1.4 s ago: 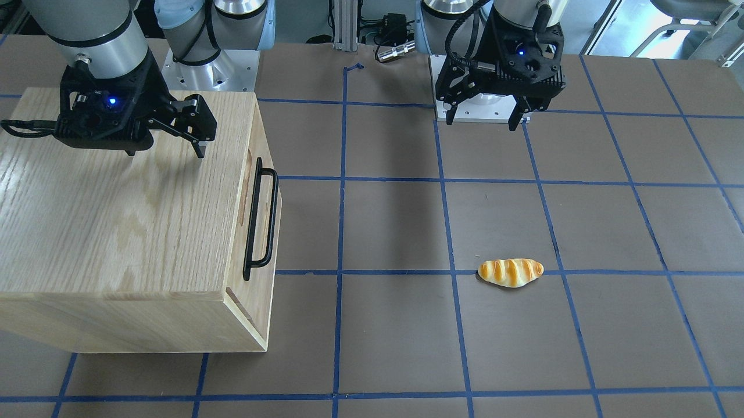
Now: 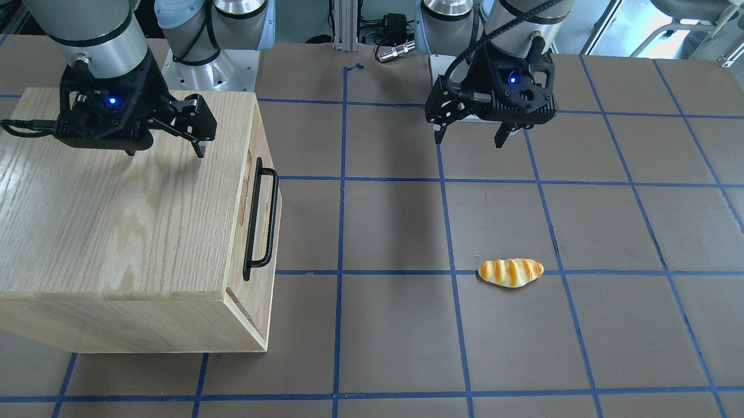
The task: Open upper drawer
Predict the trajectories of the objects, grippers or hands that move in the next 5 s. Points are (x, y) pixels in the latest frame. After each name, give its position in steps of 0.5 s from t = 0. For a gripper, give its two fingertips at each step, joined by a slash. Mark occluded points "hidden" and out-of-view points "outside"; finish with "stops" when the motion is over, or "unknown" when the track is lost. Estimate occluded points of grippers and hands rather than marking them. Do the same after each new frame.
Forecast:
wooden upper drawer with black handle: (248, 211) (248, 211) (248, 211) (248, 211) (248, 211) (250, 211) (254, 211) (257, 211) (265, 212) (273, 212) (280, 212)
robot's left gripper: (492, 145)/(437, 142) (407, 180)/(355, 178) (349, 197)/(300, 199) (313, 197)/(265, 195) (306, 209)/(257, 206) (316, 220)/(267, 214) (327, 224)/(277, 216) (339, 229)/(289, 216) (356, 236)/(307, 223) (372, 236)/(325, 221) (386, 234)/(339, 218)

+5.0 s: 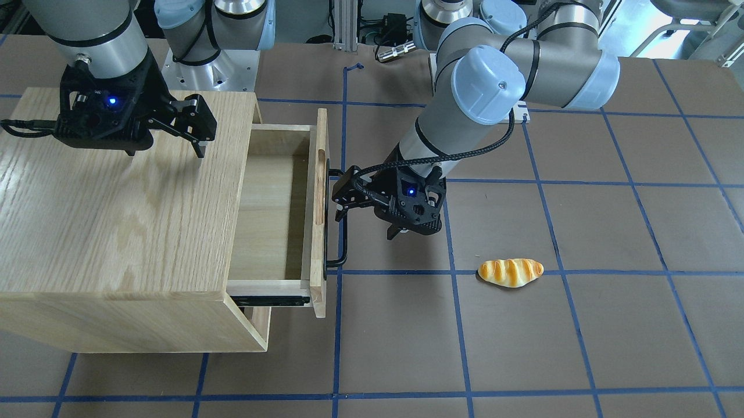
wooden upper drawer with black handle: (280, 212) (287, 213) (293, 213) stops
robot's left gripper: (386, 234)/(339, 218) (397, 235)/(351, 217) (410, 237)/(365, 217) (420, 231)/(374, 209) (465, 184)/(415, 167) (545, 122)/(487, 114) (552, 112)/(495, 113) (556, 124)/(498, 126) (555, 136)/(496, 137) stops

